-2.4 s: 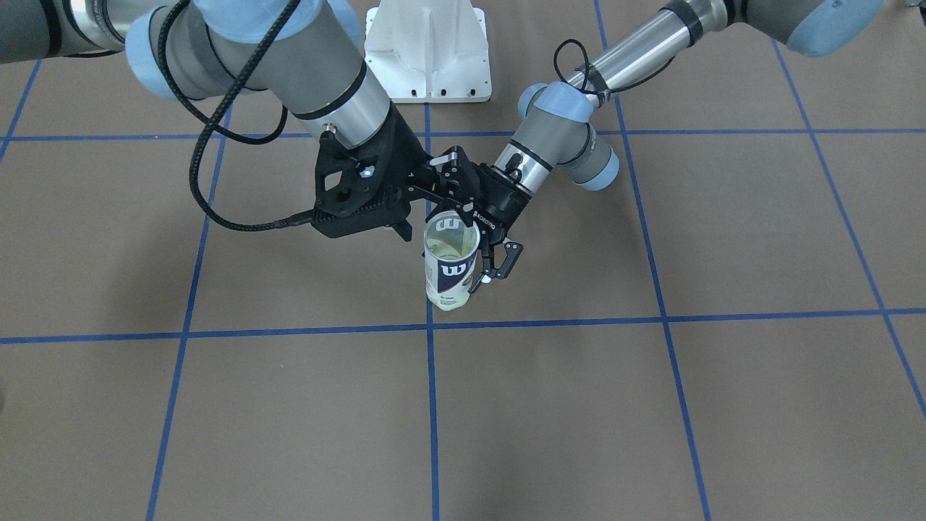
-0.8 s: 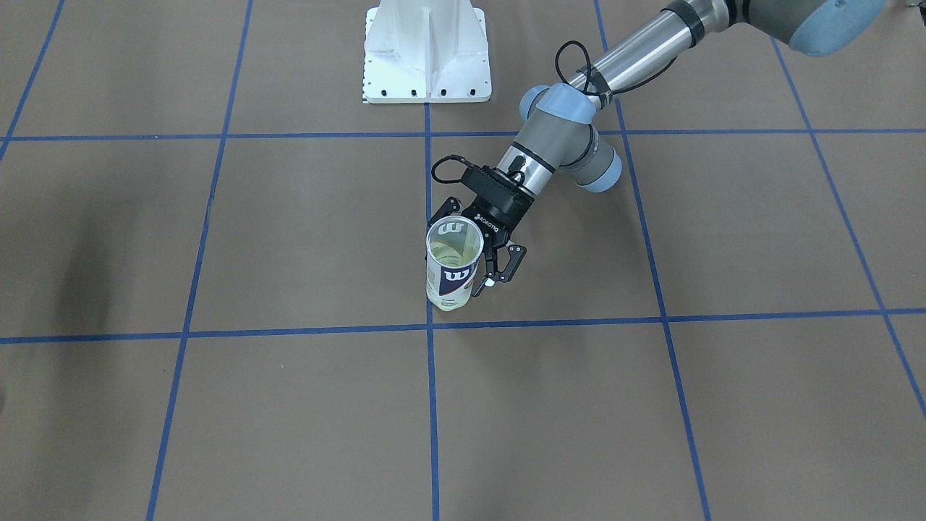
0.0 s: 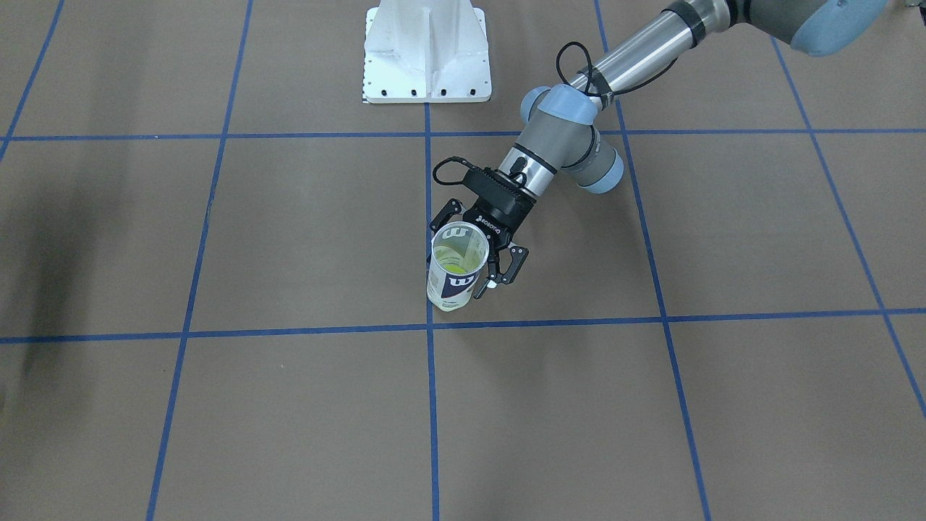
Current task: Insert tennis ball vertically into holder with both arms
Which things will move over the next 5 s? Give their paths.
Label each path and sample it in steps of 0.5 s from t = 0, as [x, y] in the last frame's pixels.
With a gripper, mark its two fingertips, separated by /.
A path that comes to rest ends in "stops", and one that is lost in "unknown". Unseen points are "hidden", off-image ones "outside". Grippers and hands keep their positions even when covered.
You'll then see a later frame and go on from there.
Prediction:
yellow tennis ball: hidden hidden hidden hidden [20, 455] [230, 400] [329, 316] [406, 250] [433, 228] [444, 222] [448, 220]
robot's right gripper: outside outside outside outside [30, 449]/outside [249, 394]/[198, 400] [372, 299]/[323, 307] [443, 227]/[396, 239] [467, 206]/[422, 219] stops

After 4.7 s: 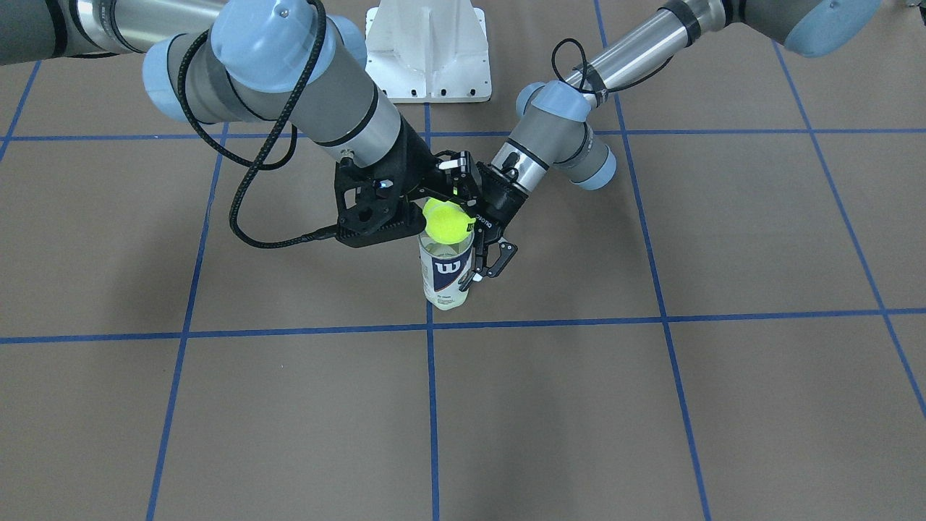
yellow tennis ball: [449, 220] [447, 220] [447, 245] [447, 259] stops
robot's left gripper: [461, 290]/[423, 260] [458, 290]/[424, 263] [459, 290]/[424, 263] [460, 290]/[423, 261] [465, 290]/[423, 257] [463, 284]/[422, 249] [482, 278]/[442, 244] [538, 257]/[497, 223] [640, 281]/[590, 249] [721, 310]/[662, 289] [825, 304]/[763, 290]
robot's right gripper: [470, 209]/[426, 220] [469, 210]/[425, 221] [475, 206]/[414, 221] [475, 204]/[414, 219] [472, 204]/[410, 220] [461, 187]/[397, 204] [453, 177]/[387, 195] [408, 170]/[341, 187] [229, 175]/[168, 194] [62, 261]/outside outside

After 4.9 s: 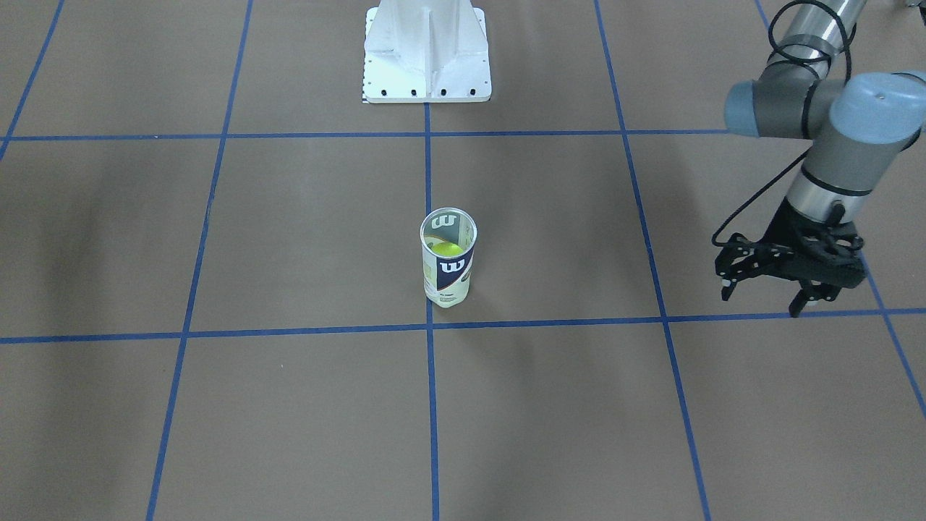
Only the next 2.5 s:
robot's left gripper: [793, 311]/[730, 296] [901, 275]/[841, 267] outside/[908, 230] outside/[924, 217] outside outside

